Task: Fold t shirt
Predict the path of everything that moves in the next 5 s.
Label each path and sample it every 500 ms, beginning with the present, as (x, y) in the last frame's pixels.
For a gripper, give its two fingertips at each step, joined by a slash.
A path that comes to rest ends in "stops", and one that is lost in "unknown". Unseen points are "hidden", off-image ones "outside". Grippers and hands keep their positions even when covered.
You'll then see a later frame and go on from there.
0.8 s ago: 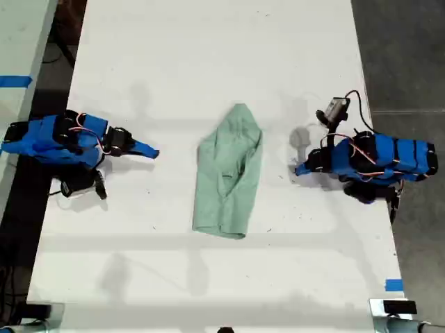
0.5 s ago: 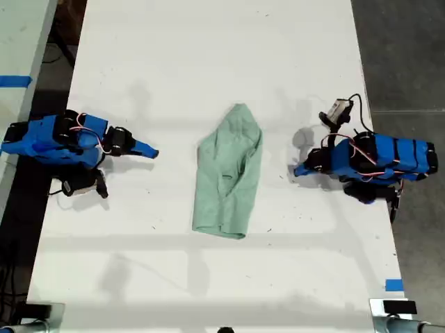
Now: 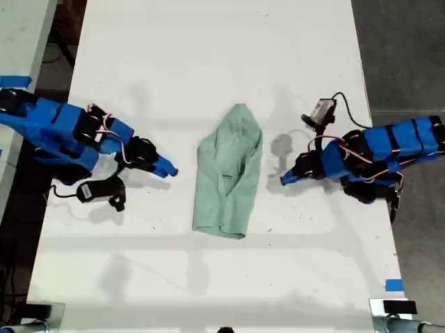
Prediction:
green t-shirt: (228, 175) (228, 175) (228, 174) (229, 173) (226, 164) (228, 150) (231, 145) stops
robot's left gripper: (171, 176)/(175, 175) (197, 210)/(207, 211) (206, 219)/(215, 220) (211, 223)/(211, 223) (211, 221)/(211, 221) (212, 132)/(216, 131) (184, 91)/(191, 89) (137, 123)/(137, 123) (150, 170)/(150, 170) (152, 163)/(156, 160) (152, 163)/(156, 161)
robot's right gripper: (281, 180)/(282, 180) (250, 218)/(263, 217) (244, 223)/(256, 221) (253, 218)/(258, 217) (243, 213)/(245, 212) (245, 126)/(248, 126) (291, 100)/(306, 104) (299, 158)/(300, 158) (300, 178)/(300, 178) stops

